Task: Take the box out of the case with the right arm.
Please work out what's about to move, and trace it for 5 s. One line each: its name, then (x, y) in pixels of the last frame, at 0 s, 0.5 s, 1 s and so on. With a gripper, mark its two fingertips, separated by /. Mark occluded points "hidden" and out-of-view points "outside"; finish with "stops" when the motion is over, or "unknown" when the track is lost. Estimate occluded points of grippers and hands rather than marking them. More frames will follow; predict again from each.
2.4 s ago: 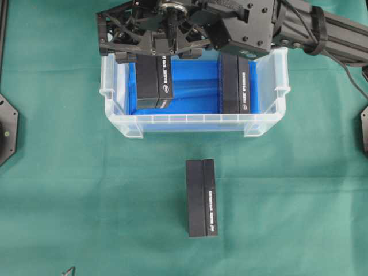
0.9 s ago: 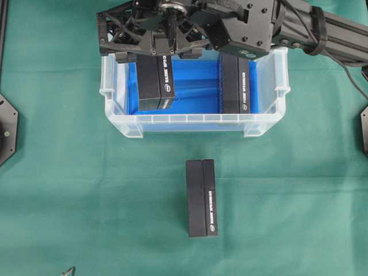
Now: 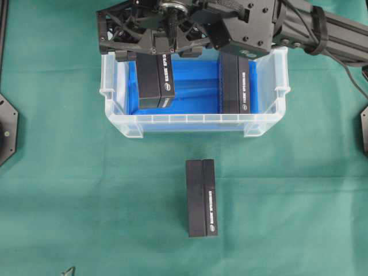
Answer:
black camera box: (155, 58) (153, 57) (155, 98) (159, 159) (160, 186) (154, 191) (151, 196) (153, 196) (154, 196) (151, 194) (150, 193)
robot's right gripper: (131, 46)/(169, 49) (130, 45)/(168, 48) (131, 81)/(171, 82) (137, 163)/(178, 164) (137, 176)/(177, 177) (138, 183)/(174, 183) (138, 190)/(169, 191) (136, 191)/(167, 192) (136, 191)/(167, 192) (136, 191)/(167, 192) (130, 189)/(171, 190)

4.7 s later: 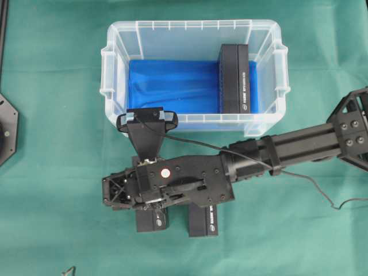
robot's right gripper: (131, 190)/(172, 192) (131, 189)/(171, 190) (132, 174)/(176, 176) (155, 171)/(200, 170) (222, 177)/(268, 178) (315, 176)/(361, 178) (319, 161)/(365, 163) (325, 98)/outside (328, 65)/outside (328, 64)/outside (293, 61)/(335, 62)

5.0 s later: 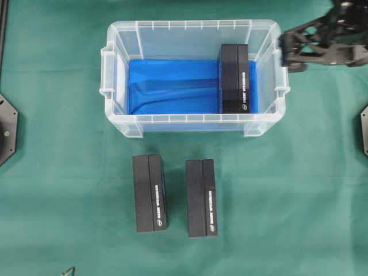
robot's right gripper: (288, 61)/(330, 62) (228, 60)/(270, 59) (219, 60)/(261, 59) (219, 60)/(261, 59) (220, 60)/(261, 59) (220, 60)/(261, 59) (221, 61)/(262, 60) (218, 67)/(259, 66) (218, 70)/(257, 70) (215, 78)/(252, 78) (220, 77)/(247, 79)

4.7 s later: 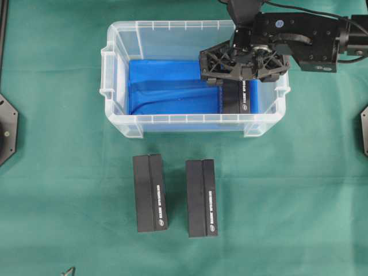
black camera box: (234, 81) (235, 81) (237, 81) (241, 73) (245, 61) (249, 50) (251, 45) (251, 45) (251, 45) (251, 45) (253, 48)
robot's right gripper: (215, 77)/(252, 79) (221, 78)/(248, 79) (224, 78)/(251, 79) (228, 65)/(258, 66) (235, 42)/(268, 43) (237, 29)/(273, 30) (238, 28)/(273, 30) (238, 28)/(273, 30) (237, 28)/(273, 30) (237, 29)/(273, 30) (240, 30)/(276, 31)

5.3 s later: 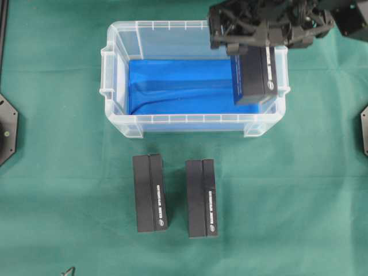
black camera box: (253, 55) (260, 105) (269, 157) (272, 188) (266, 191) (261, 194) (258, 194) (256, 194) stops
robot's right gripper: (238, 41)/(274, 41) (244, 96)/(281, 95) (260, 171)/(299, 171) (263, 176)/(301, 177) (252, 182)/(285, 184) (251, 186)/(281, 188) (248, 188)/(277, 190) (243, 187)/(281, 191) (242, 188)/(281, 191) (247, 175)/(292, 177) (250, 169)/(295, 171)

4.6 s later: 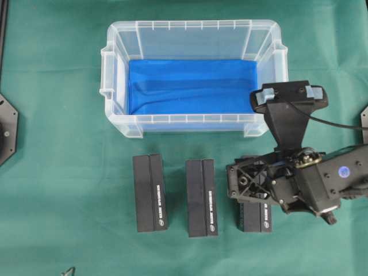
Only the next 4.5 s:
robot's right gripper: (250, 173)/(295, 174) (251, 169)/(296, 171) (298, 159)/(342, 164) (334, 160)/outside (327, 143)/outside (322, 84)/(365, 85) (326, 70)/outside stops

